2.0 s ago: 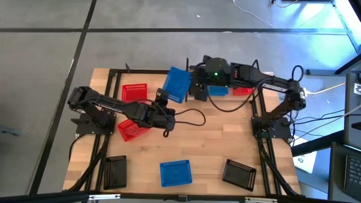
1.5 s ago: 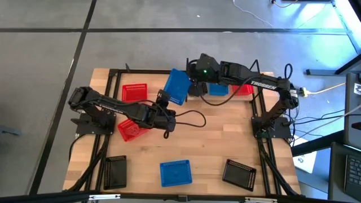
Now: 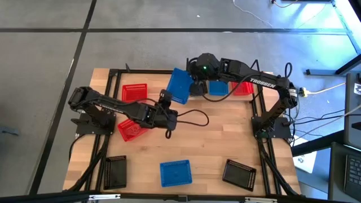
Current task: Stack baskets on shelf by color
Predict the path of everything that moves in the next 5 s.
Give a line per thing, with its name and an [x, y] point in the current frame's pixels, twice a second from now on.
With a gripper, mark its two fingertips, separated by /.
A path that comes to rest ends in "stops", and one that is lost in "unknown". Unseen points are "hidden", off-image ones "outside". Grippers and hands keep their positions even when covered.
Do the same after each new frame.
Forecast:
blue plastic basket: [180, 86] [180, 84] [185, 85] [200, 83] [216, 81] [221, 80] [222, 81] [220, 84] stops
robot's left gripper: [171, 97]/[171, 98] [175, 96]/[174, 97] [177, 105]/[177, 106] [172, 102]/[172, 104] [171, 102]/[172, 104] [173, 103]/[174, 105] [173, 103]/[174, 105] [173, 103]/[174, 105] [172, 102]/[173, 104] [171, 99]/[172, 101] [171, 99]/[172, 101]
robot's right gripper: [189, 74]/[189, 73] [189, 74]/[189, 73] [192, 71]/[192, 71] [208, 71]/[208, 71] [227, 67]/[227, 67] [229, 66]/[229, 66] [228, 71]/[228, 71] [228, 72]/[228, 69] [224, 85]/[224, 82] [220, 105]/[220, 105] [219, 100]/[219, 100]

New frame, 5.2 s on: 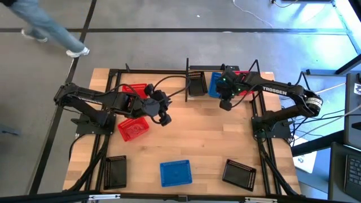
black plastic basket: [239, 175] [239, 175] [239, 175] [239, 175] [239, 175] [239, 175] [240, 175] [240, 175] [240, 176] [239, 173] [220, 156]
robot's left gripper: [171, 99]/[172, 101] [171, 101]/[172, 103] [163, 114]/[164, 116] [162, 114]/[163, 116] [162, 114]/[163, 116] [162, 119]/[163, 121] [161, 126]/[161, 128] stops
robot's right gripper: [220, 98]/[220, 98] [219, 96]/[219, 96] [230, 120]/[230, 119] [249, 150]/[249, 150] [246, 157]/[246, 154] [235, 161]/[236, 157] [233, 165]/[233, 162] [233, 164]/[233, 160] [234, 165]/[234, 161] [229, 164]/[229, 163] [217, 143]/[217, 143]

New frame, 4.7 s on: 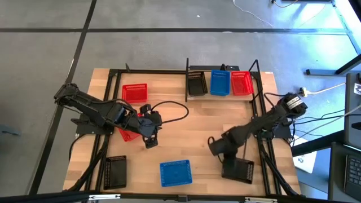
black plastic basket: [237, 170] [208, 147] [201, 126] stops
robot's left gripper: [162, 126]/[162, 128] [162, 126]/[162, 128] [162, 126]/[162, 128] [162, 126]/[162, 128] [164, 123]/[164, 125] [181, 119]/[181, 121] [191, 123]/[190, 125] [192, 127]/[191, 129] stops
robot's right gripper: [228, 158]/[228, 158] [207, 133]/[207, 133] [205, 115]/[205, 115] [203, 114]/[205, 113] [204, 102]/[205, 101] [217, 102]/[218, 100] [224, 100]/[225, 97] stops

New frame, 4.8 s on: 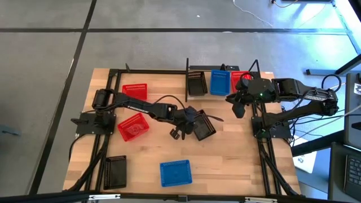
black plastic basket: [201, 125] [202, 125] [203, 125] [203, 125] [203, 125] [203, 125] [203, 121] [205, 115] [203, 97] [203, 81] [208, 78]
robot's left gripper: [193, 125]/[192, 127] [193, 127]/[191, 128] [193, 127]/[192, 128] [194, 125]/[193, 127] [194, 127]/[193, 128] [194, 128]/[193, 129] [195, 128]/[193, 129] [197, 122]/[197, 122] [196, 98]/[196, 98] [194, 81]/[194, 81] [201, 79]/[201, 79]
robot's right gripper: [226, 100]/[227, 98] [226, 100]/[227, 98] [226, 100]/[227, 98] [226, 100]/[227, 98] [226, 100]/[227, 98] [226, 100]/[227, 98] [226, 100]/[227, 98] [226, 100]/[227, 98] [230, 98]/[231, 96] [231, 91]/[232, 89] [226, 84]/[228, 82]

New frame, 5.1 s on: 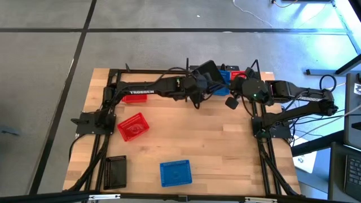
black plastic basket: [209, 77] [211, 78] [212, 80] [213, 82] [214, 83] [213, 83] [212, 83] [211, 82] [208, 80] [204, 77] [202, 80]
robot's left gripper: [202, 79]/[202, 79] [204, 80]/[204, 80] [205, 82]/[205, 82] [206, 85]/[206, 85] [210, 86]/[209, 87] [210, 90]/[209, 90] [209, 97]/[208, 98] [206, 98]/[205, 99] [193, 81]/[193, 82] [186, 79]/[186, 81] [186, 80]/[186, 82]
robot's right gripper: [225, 83]/[227, 81] [225, 83]/[227, 81] [225, 82]/[227, 80] [223, 82]/[224, 80] [224, 81]/[224, 81] [224, 81]/[224, 81] [225, 79]/[225, 79] [223, 79]/[223, 79] [223, 72]/[223, 72] [213, 79]/[213, 79] [207, 82]/[207, 82]

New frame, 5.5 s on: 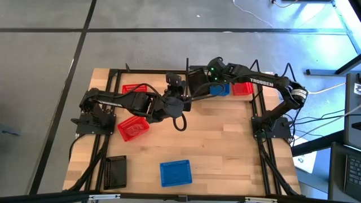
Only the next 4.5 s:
robot's left gripper: [186, 80]/[186, 82] [186, 80]/[186, 82] [186, 80]/[186, 82] [186, 80]/[186, 82] [176, 82]/[176, 84] [157, 106]/[158, 108] [145, 128]/[147, 129] [143, 131]/[144, 133] stops
robot's right gripper: [205, 82]/[207, 82] [205, 82]/[206, 81] [205, 81]/[205, 81] [202, 79]/[205, 79] [212, 72]/[215, 71] [217, 94]/[217, 90] [220, 111]/[218, 107] [223, 116]/[221, 112] stops

